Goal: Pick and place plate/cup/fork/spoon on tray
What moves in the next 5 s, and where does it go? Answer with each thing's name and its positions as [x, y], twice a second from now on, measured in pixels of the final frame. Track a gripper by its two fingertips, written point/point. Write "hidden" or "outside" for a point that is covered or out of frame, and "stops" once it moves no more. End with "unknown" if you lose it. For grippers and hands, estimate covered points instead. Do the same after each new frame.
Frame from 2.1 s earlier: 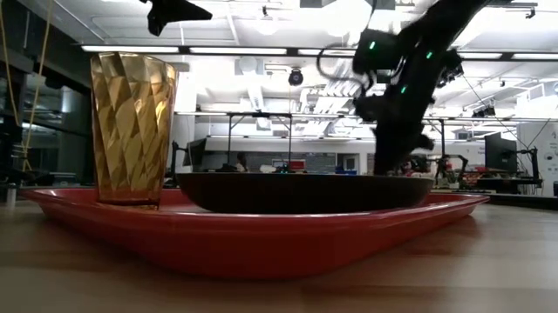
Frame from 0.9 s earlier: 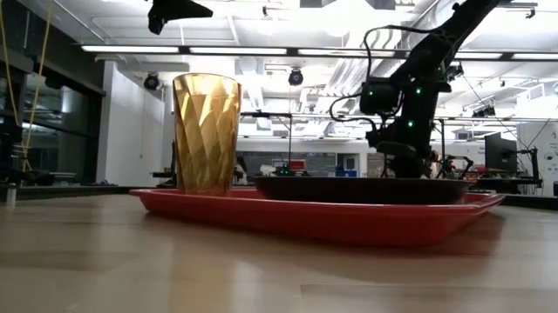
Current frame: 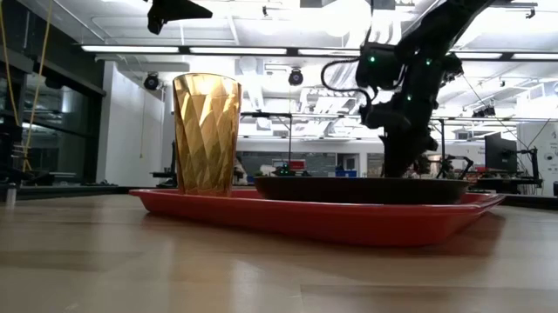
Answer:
dark round plate: [363, 191] [359, 191] [350, 191] stops
robot's left gripper: [213, 13]/outside [213, 13]/outside [213, 13]/outside [213, 13]/outside [213, 14]/outside [213, 15]/outside [211, 18]/outside outside outside [137, 20]/[137, 20] [126, 57]/[126, 57]
robot's right gripper: [390, 182]/[390, 182] [388, 188]/[388, 188] [385, 186]/[385, 186] [408, 182]/[408, 182] [398, 188]/[398, 188] [372, 184]/[372, 184] [346, 163]/[346, 163] [326, 131]/[326, 131] [320, 69]/[320, 69] [325, 42]/[325, 42] [335, 15]/[335, 15]

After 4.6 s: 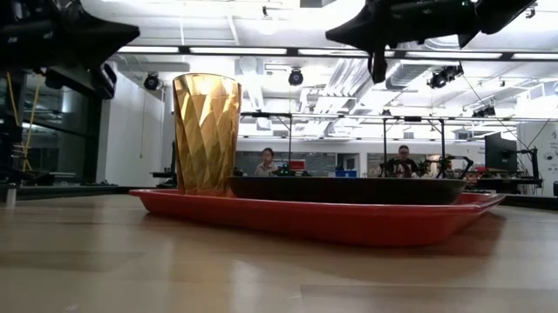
robot's left gripper: [138, 28]/[138, 28] [123, 54]/[123, 54] stops
robot's right gripper: [326, 37]/[326, 37] [338, 10]/[338, 10] [352, 2]/[352, 2] outside [352, 3]/[352, 3] [349, 19]/[349, 19] [362, 53]/[362, 53] [370, 50]/[370, 50] [426, 7]/[426, 7] outside outside

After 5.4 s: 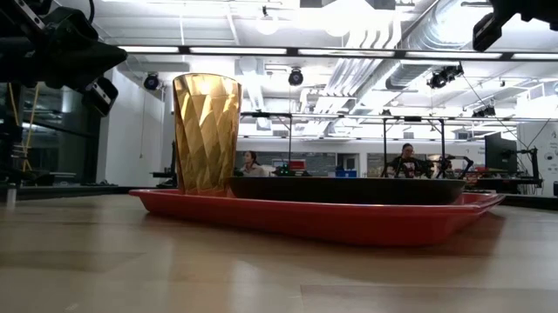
robot's right gripper: outside outside [443, 5]/[443, 5] outside outside [454, 25]/[454, 25] [450, 60]/[450, 60] [456, 69]/[456, 69] stops

